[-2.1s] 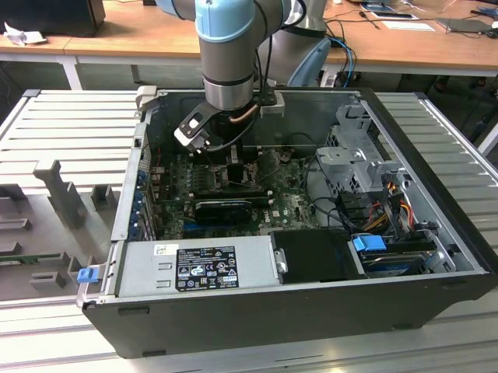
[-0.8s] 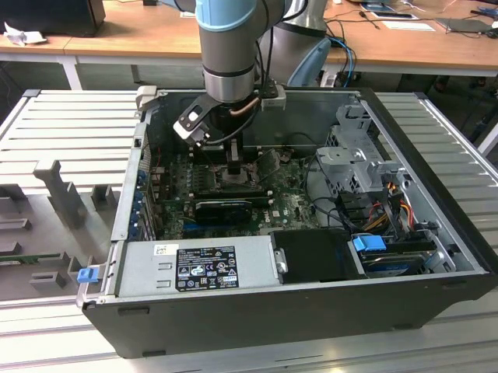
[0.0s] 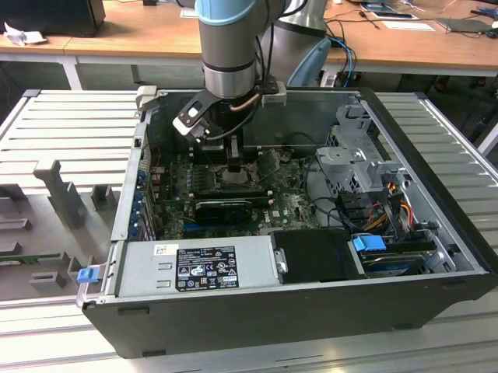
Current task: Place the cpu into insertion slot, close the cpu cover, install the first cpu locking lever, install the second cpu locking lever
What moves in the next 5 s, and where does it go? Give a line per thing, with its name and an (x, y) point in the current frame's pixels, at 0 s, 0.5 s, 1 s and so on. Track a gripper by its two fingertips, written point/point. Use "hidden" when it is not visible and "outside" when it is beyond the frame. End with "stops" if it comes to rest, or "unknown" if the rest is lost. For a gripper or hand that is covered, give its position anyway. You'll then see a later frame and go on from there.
gripper: (235, 172)/(235, 171) (238, 171)/(238, 170) (242, 170)/(242, 169) (242, 168)/(242, 168) (243, 165)/(243, 165) (243, 163)/(243, 163) (244, 160)/(244, 159) (245, 158)/(245, 158) (246, 157)/(246, 156) (250, 156)/(250, 156) (252, 156)/(252, 156)

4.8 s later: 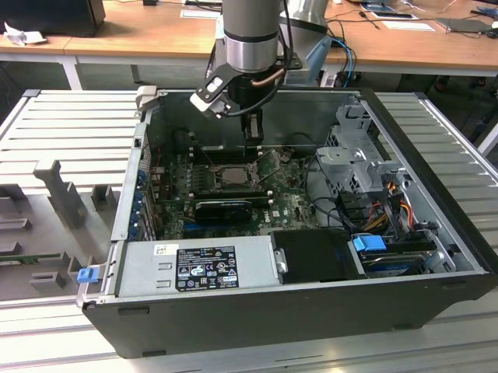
gripper: (251, 156)/(251, 156) (253, 156)/(253, 156) (255, 156)/(255, 156) (257, 156)/(257, 155) (258, 155)/(258, 155) (261, 155)/(261, 155) (264, 155)/(264, 155) (268, 155)/(268, 155) (273, 155)/(273, 155) (278, 156)/(278, 156) (284, 156)/(283, 156)

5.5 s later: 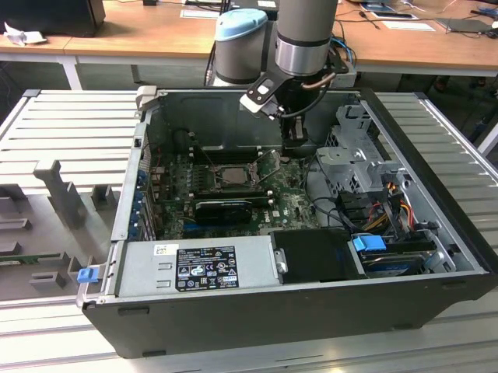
gripper: (287, 157)/(287, 157) (288, 159)/(288, 159) (284, 161)/(284, 161) (281, 161)/(281, 161) (279, 161)/(279, 161) (276, 161)/(276, 161) (275, 161)/(275, 161) (273, 161)/(273, 161) (271, 161)/(271, 161) stops

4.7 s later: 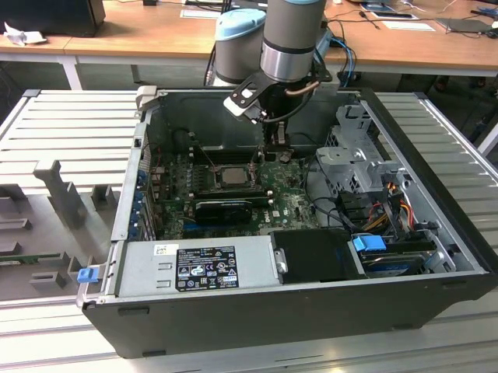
metal cpu socket cover: (258, 163) (256, 163) (254, 162) (241, 172) (236, 176) stops
gripper: (269, 161)/(269, 161) (266, 161)/(266, 161) (263, 161)/(263, 161) (255, 162)/(255, 162) (250, 165)/(249, 165) (249, 168)/(249, 168) (246, 170)/(246, 170) (239, 171)/(239, 170) (237, 171)/(236, 171) stops

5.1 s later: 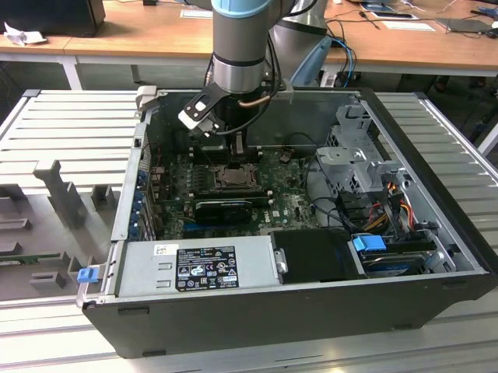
gripper: (234, 169)/(234, 169) (234, 162)/(234, 162) (234, 155)/(234, 155) stops

